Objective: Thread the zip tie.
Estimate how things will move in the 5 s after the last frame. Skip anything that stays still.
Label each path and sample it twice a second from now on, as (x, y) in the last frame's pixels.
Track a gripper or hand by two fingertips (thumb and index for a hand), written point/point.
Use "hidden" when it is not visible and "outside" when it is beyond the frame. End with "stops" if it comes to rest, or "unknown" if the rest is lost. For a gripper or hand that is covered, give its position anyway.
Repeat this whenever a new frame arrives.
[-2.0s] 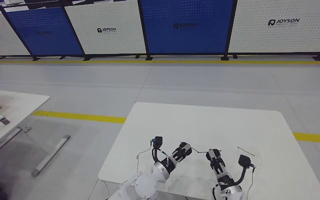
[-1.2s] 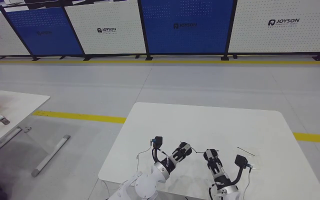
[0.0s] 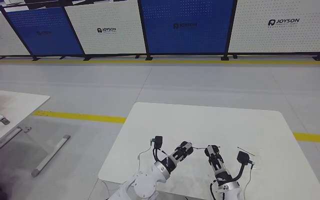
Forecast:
robot's left gripper: (191, 143)/(192, 142) (192, 147)/(195, 144) (194, 146)/(194, 146) (196, 148)/(196, 148) (194, 147)/(195, 147) (194, 147)/(195, 147) (195, 148)/(195, 148) (196, 149)/(196, 149) (193, 150)/(198, 147) (192, 147)/(192, 147) (191, 143)/(191, 143)

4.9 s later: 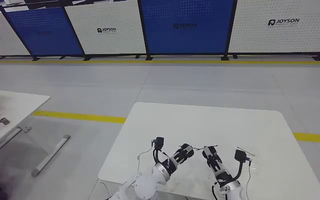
black zip tie: (189, 147) (185, 142) (183, 139) (187, 141) (190, 142) (191, 144) stops
black zip tie: (206, 147) (201, 141) (199, 137) (203, 139) (207, 141) (208, 143) (208, 144) (208, 144) (207, 143) (207, 143) (209, 144)
robot's left gripper: (192, 145)/(192, 145) (188, 140)/(188, 140) (186, 137)/(186, 137) (189, 139)/(189, 138) (193, 140)/(193, 140) (194, 142)/(194, 142) stops
robot's right gripper: (204, 147)/(205, 147) (208, 149)/(216, 155) (199, 151)/(217, 153) (194, 153)/(214, 152) (194, 151)/(214, 150) (196, 148)/(206, 147) (195, 147)/(203, 146) (195, 146)/(202, 146) (198, 146)/(198, 146) stops

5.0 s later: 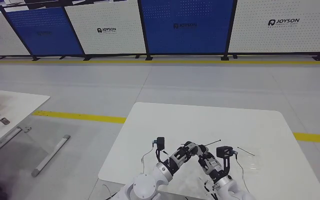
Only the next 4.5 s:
black zip tie: (192, 144) (193, 145) (193, 146) (193, 146) (194, 146) (194, 146) (194, 146) (192, 144) (188, 140) (184, 136)
black zip tie: (209, 144) (209, 145) (210, 145) (208, 145) (206, 146) (205, 147) (201, 148) (197, 148) (193, 146) (189, 143)
robot's left gripper: (195, 142)/(195, 142) (196, 144)/(196, 144) (196, 144)/(196, 144) (196, 144)/(196, 144) (197, 144)/(197, 144) (198, 144)/(198, 144) (198, 144)/(198, 144) (198, 145)/(198, 145) (199, 146)/(199, 146) (187, 134)/(187, 134)
robot's right gripper: (197, 147)/(197, 147) (198, 146)/(202, 146) (194, 147)/(202, 146) (199, 146)/(199, 146) (198, 146)/(198, 146) (196, 147)/(197, 147) (196, 148)/(197, 148) (196, 148)/(196, 148) (195, 148)/(195, 148) (214, 151)/(226, 150)

